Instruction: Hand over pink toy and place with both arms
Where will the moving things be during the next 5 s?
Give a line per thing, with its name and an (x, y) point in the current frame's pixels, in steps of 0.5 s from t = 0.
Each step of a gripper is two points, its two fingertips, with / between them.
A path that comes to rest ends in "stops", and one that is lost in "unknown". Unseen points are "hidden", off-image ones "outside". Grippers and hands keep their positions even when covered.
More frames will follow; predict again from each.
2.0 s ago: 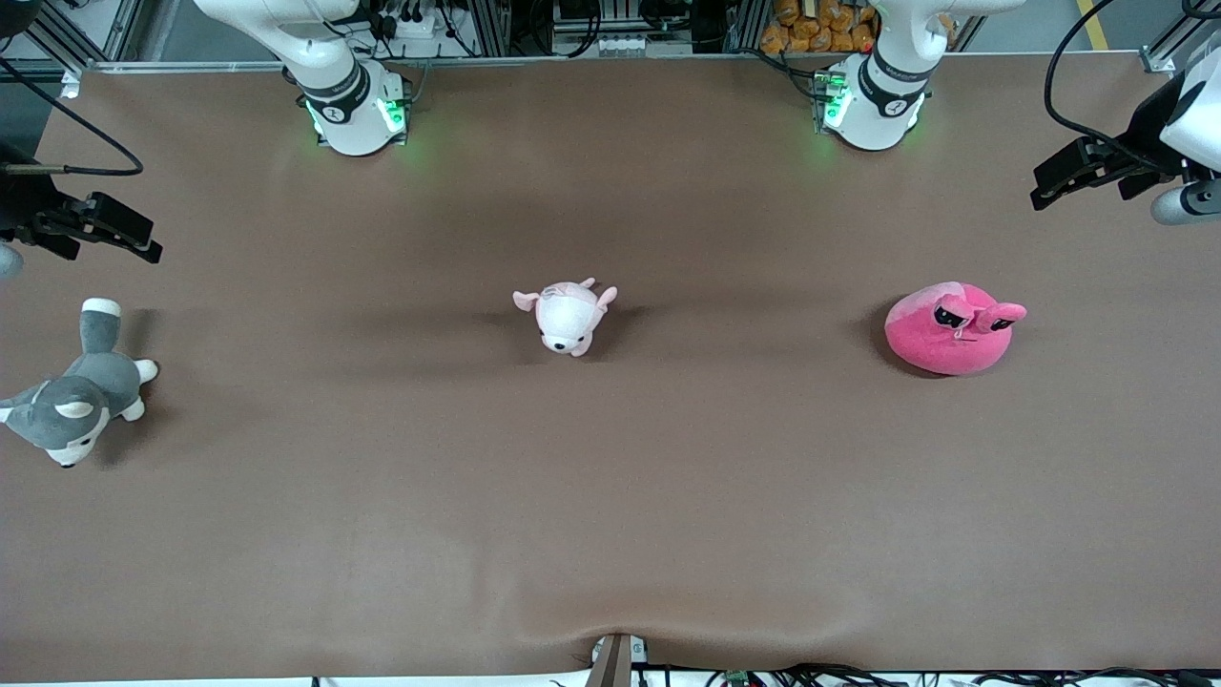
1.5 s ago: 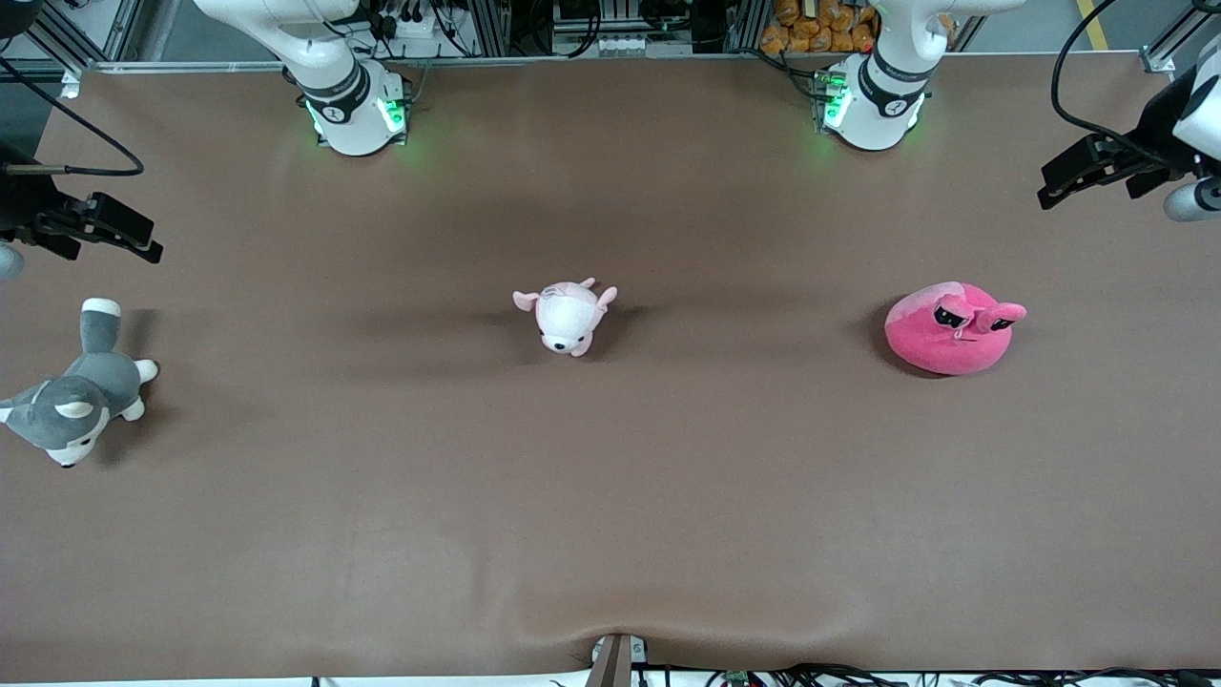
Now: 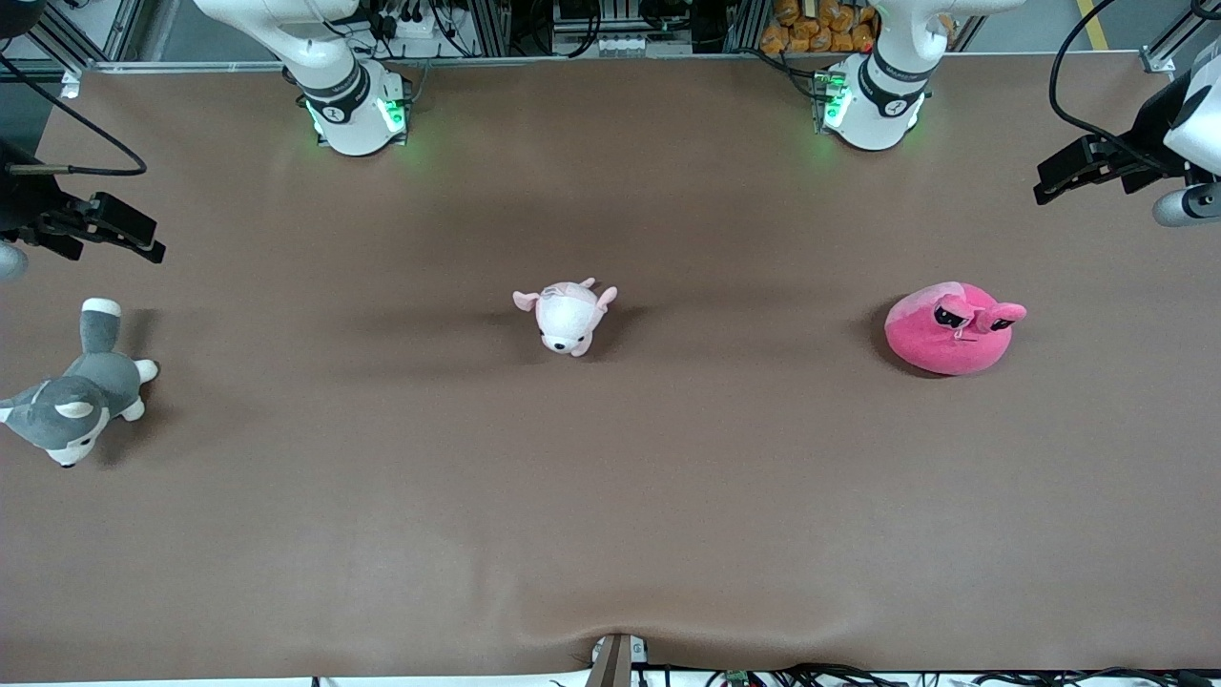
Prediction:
robot's left gripper: (1045, 201)/(1128, 189) (1042, 202)/(1123, 189) (1026, 201)/(1107, 189) (1027, 202)/(1108, 189) (1028, 202)/(1109, 189) (1027, 202)/(1108, 190) (1021, 206)/(1101, 193) (1029, 224)/(1105, 209) (1034, 267)/(1094, 234) (1015, 300)/(1056, 252) (1052, 333)/(1073, 273)

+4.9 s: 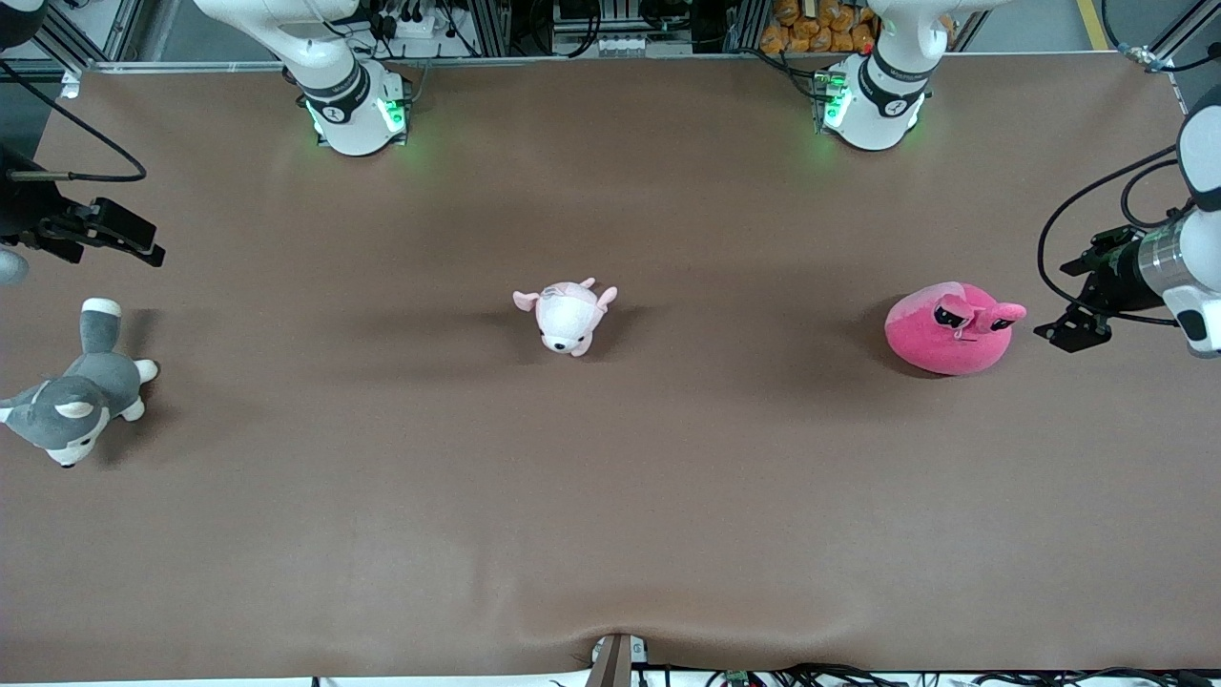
bright pink plush toy: (952, 328) (952, 328) (952, 328) (952, 328) (952, 328) (952, 328) (951, 329) (949, 333) (938, 352) (883, 350) (809, 335)
robot's left gripper: (1047, 330)/(1070, 271) (1064, 339)/(1082, 280) (1045, 345)/(1057, 288) (1028, 344)/(1034, 289) (1022, 334)/(1025, 280) (1008, 330)/(1010, 285) (999, 324)/(999, 295) (991, 320)/(992, 313) (987, 333)/(987, 326) (942, 334)/(941, 327) (844, 311)/(843, 303)
robot's right gripper: (84, 256)/(159, 259) (82, 257)/(158, 260) (83, 260)/(158, 263) (85, 262)/(160, 266) (85, 262)/(160, 266) (85, 262)/(160, 266) (85, 262)/(160, 266) (86, 262)/(160, 266) (87, 263)/(162, 266) (132, 283)/(202, 291) (272, 313)/(338, 320)

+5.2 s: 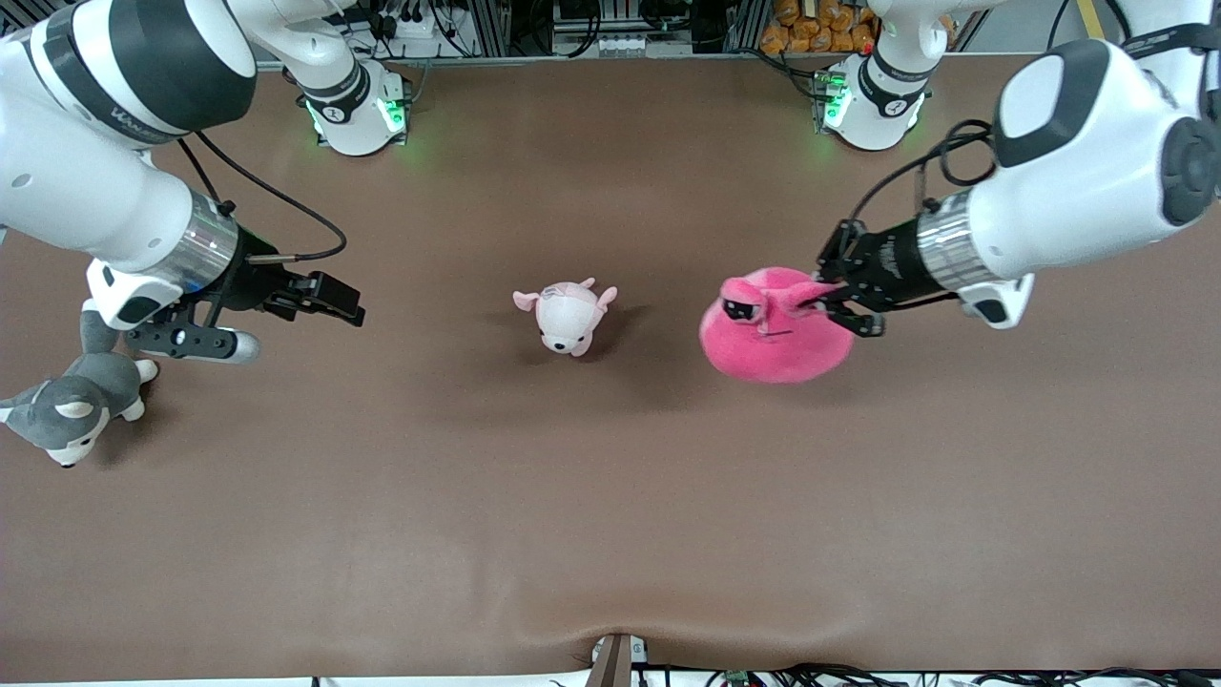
bright pink plush toy: (776, 326) (703, 319) (638, 311) (608, 303) (607, 304) (606, 306) (590, 311) (489, 337) (410, 344) (332, 350) (306, 355)
robot's left gripper: (802, 298)/(801, 290) (718, 292)/(716, 284) (656, 287)/(654, 279) (626, 279)/(623, 271) (621, 276)/(618, 268) (616, 272)/(614, 264) (621, 284)/(615, 263) (678, 328)/(654, 260) (779, 338)/(771, 266) (863, 331)/(882, 265) (947, 308)/(995, 261)
robot's right gripper: (298, 313)/(361, 318) (384, 299)/(448, 289) (492, 299)/(548, 254) (506, 325)/(549, 263) (544, 317)/(579, 254) (560, 309)/(578, 279) (554, 309)/(558, 302) (444, 333)/(448, 327) (313, 336)/(317, 331) (272, 340)/(274, 336) (262, 348)/(264, 344)

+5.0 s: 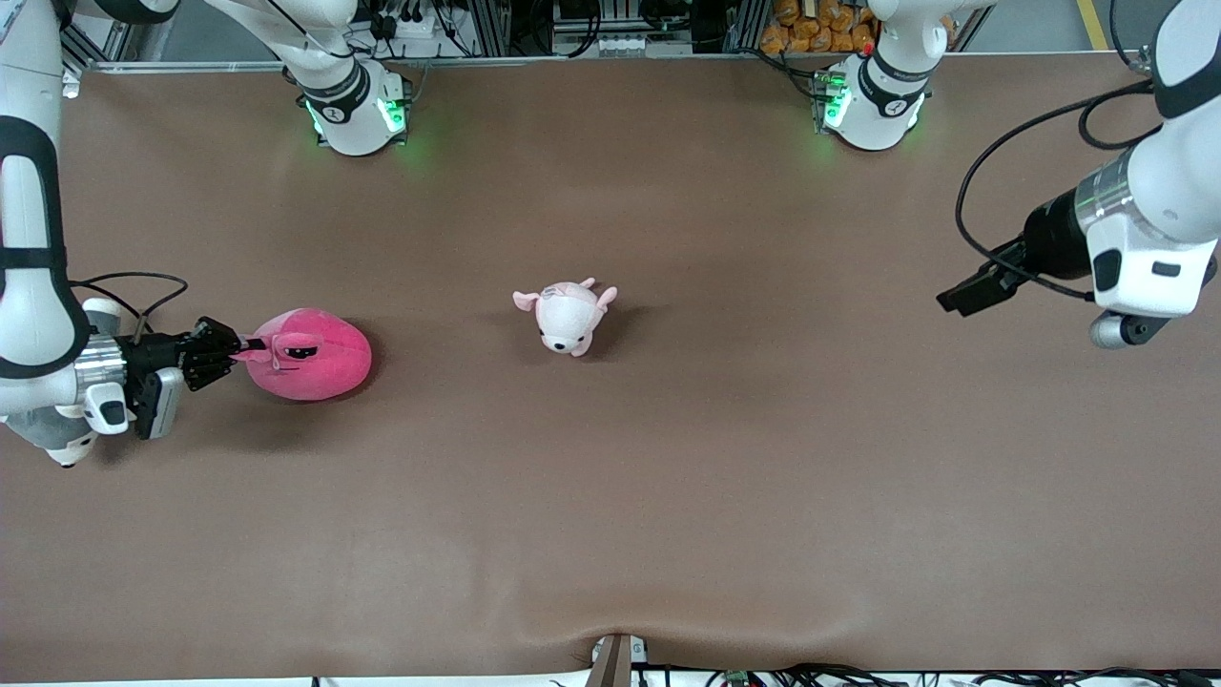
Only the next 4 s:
robot's left gripper: (951, 303)/(1001, 259) (992, 266)/(1058, 241) (1026, 252)/(1104, 235) (1025, 235)/(1108, 221) (1066, 229)/(1149, 211) (1058, 196)/(1139, 179) (1052, 192)/(1135, 179) (1056, 193)/(1139, 181) (1053, 201)/(1137, 189)
robot's right gripper: (261, 348)/(262, 344) (234, 371)/(247, 342) (195, 370)/(229, 333) (138, 351)/(189, 318) (74, 296)/(145, 274) (41, 249)/(118, 243) (56, 241)/(130, 242) stops

